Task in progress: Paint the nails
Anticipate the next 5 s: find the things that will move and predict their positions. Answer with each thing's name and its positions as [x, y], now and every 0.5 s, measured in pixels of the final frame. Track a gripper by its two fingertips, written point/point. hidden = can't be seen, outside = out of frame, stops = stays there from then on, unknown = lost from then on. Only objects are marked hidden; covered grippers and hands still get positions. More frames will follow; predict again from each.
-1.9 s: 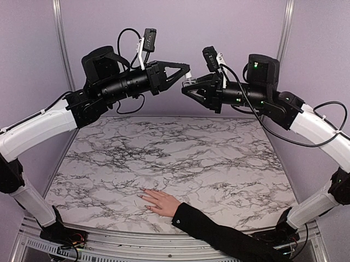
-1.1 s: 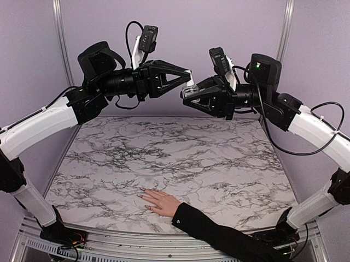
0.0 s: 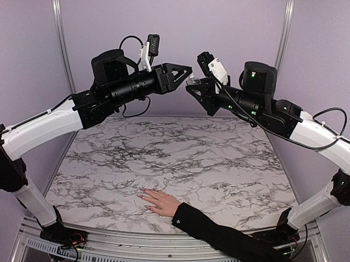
clear nail polish bottle with white cap: [193, 80] [190, 83] [191, 85] [192, 92] [192, 91] [194, 81] [191, 82] stops
robot's left gripper: [183, 71]/[191, 70] [187, 73]/[189, 72] [190, 74]/[191, 74] [195, 80]/[194, 82] [193, 80]/[191, 84] [168, 71]/[174, 73] [181, 71]/[190, 71] [185, 76]/[189, 76] [187, 74]/[190, 74] [189, 70]/[190, 71] [189, 74]/[188, 76]
robot's right gripper: [187, 88]/[191, 85] [185, 93]/[189, 89] [184, 94]/[186, 91] [186, 104]/[184, 100] [186, 103]/[184, 99] [187, 89]/[189, 86] [187, 94]/[191, 91] [188, 94]/[192, 90] [187, 91]/[191, 87] [185, 89]/[186, 86] [184, 96]/[182, 92]

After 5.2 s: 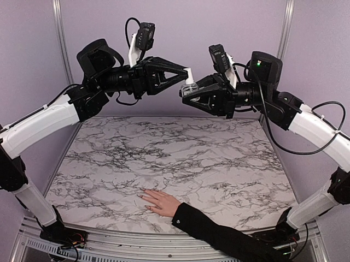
clear nail polish bottle with white cap: [189, 86] [194, 75] [195, 74] [195, 76] [194, 78] [193, 79] [190, 79] [189, 84] [190, 93] [200, 111] [199, 122]
robot's left gripper: [188, 75]/[187, 77] [172, 72]/[176, 76] [174, 62]/[185, 63] [183, 71]/[194, 70] [187, 71]/[192, 70] [189, 71]/[191, 71] [189, 67]/[191, 68] [190, 74]/[189, 76] [190, 82]/[188, 87] [145, 79]/[154, 80] [166, 117]/[178, 118]
robot's right gripper: [183, 98]/[181, 94] [185, 87]/[185, 82] [189, 83]/[193, 80] [190, 90]/[195, 86] [189, 89]/[193, 85] [187, 88]/[191, 85] [183, 87]/[185, 83] [182, 96]/[180, 92] [184, 104]/[182, 99] [192, 125]/[193, 121] [194, 129]/[197, 126]

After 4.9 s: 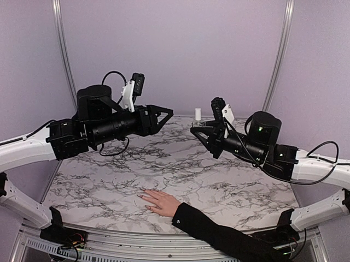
clear nail polish bottle with white cap: [199, 121] [200, 124] [199, 126] [200, 127] [199, 124] [199, 121] [199, 119] [199, 116] [199, 116] [201, 116] [200, 113]
robot's left gripper: [160, 112]/[172, 112] [177, 119]/[189, 119] [189, 115]/[200, 115] [196, 117]/[201, 117] [197, 116]/[200, 116] [197, 111]/[199, 112] [195, 115]/[196, 116] [181, 106]/[190, 109] [187, 100]/[199, 101] [194, 109]/[199, 109] [197, 107]/[199, 107]
robot's right gripper: [192, 129]/[195, 125] [194, 131]/[198, 128] [193, 133]/[197, 130] [194, 135]/[198, 132] [195, 133]/[199, 130] [191, 130]/[193, 127] [189, 138]/[189, 134] [193, 122]/[196, 118] [195, 126]/[198, 122] [196, 124]/[199, 121] [195, 121]/[199, 117]

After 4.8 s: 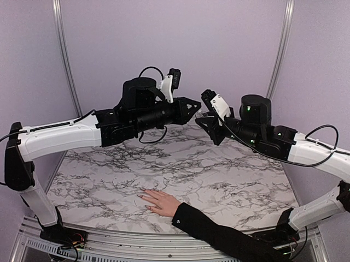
clear nail polish bottle with white cap: [201, 114] [200, 113] [199, 114] [198, 110] [202, 98] [199, 102] [198, 104] [196, 109] [195, 103] [197, 94] [199, 92]
robot's left gripper: [197, 106]/[200, 106] [197, 107]/[200, 107] [201, 105]/[201, 107] [195, 107]/[198, 113] [187, 100]/[197, 103] [194, 94]/[199, 94] [196, 98]/[199, 98] [198, 101]/[198, 103] [192, 104]/[194, 110] [181, 91]/[191, 94] [187, 84]/[196, 83]
robot's right gripper: [196, 120]/[200, 117] [194, 122]/[196, 118] [194, 124]/[193, 119] [191, 120]/[191, 116] [196, 105]/[199, 101] [193, 109]/[197, 105] [191, 112]/[194, 109] [190, 119]/[189, 115] [188, 118]/[188, 113] [192, 99]/[195, 95] [192, 101]/[196, 97]

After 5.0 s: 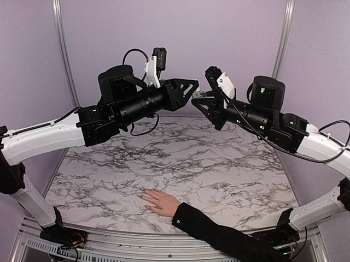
clear nail polish bottle with white cap: [199, 92] [199, 94] [195, 99] [193, 108] [193, 107] [194, 90] [198, 89] [199, 90] [198, 92] [196, 95] [196, 100]
robot's left gripper: [187, 84]/[196, 83] [194, 86]/[197, 86] [192, 92]/[195, 93] [194, 100]/[194, 103] [192, 102]/[190, 109] [175, 90]/[180, 95] [183, 78]/[192, 77] [190, 81]/[198, 79] [194, 82]/[197, 81] [193, 86]/[195, 86] [197, 87]/[197, 89]
robot's right gripper: [192, 101]/[196, 97] [192, 103]/[195, 99] [188, 108]/[190, 104] [188, 120]/[187, 115] [187, 122]/[185, 116] [189, 95]/[190, 91] [195, 96]/[198, 92] [194, 98]/[198, 94] [193, 101]/[197, 97] [190, 105]/[193, 101] [190, 110]/[189, 105]

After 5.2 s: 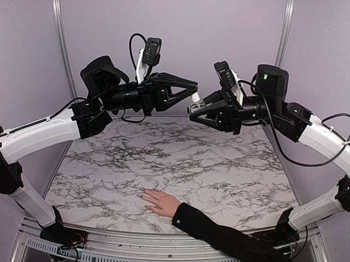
clear nail polish bottle with white cap: [196, 103] [194, 106] [193, 106] [192, 105] [190, 108] [192, 104] [201, 94] [203, 93] [202, 95] [200, 96] [197, 99]
robot's left gripper: [197, 91]/[197, 93] [196, 93]/[193, 96] [199, 92]/[197, 95] [196, 94]/[195, 96] [193, 102]/[191, 106] [193, 104]/[187, 114] [178, 98]/[184, 105] [187, 80]/[198, 82] [195, 83]/[201, 84] [196, 83]/[199, 84] [194, 86]/[195, 87]
robot's right gripper: [191, 114]/[189, 109] [189, 120]/[186, 115] [189, 119]/[185, 114] [187, 117]/[184, 113] [184, 127]/[180, 122] [186, 124]/[183, 118] [194, 100]/[195, 95] [198, 101]/[201, 97] [197, 103]/[200, 100] [193, 104]/[197, 100] [190, 108]/[192, 104]

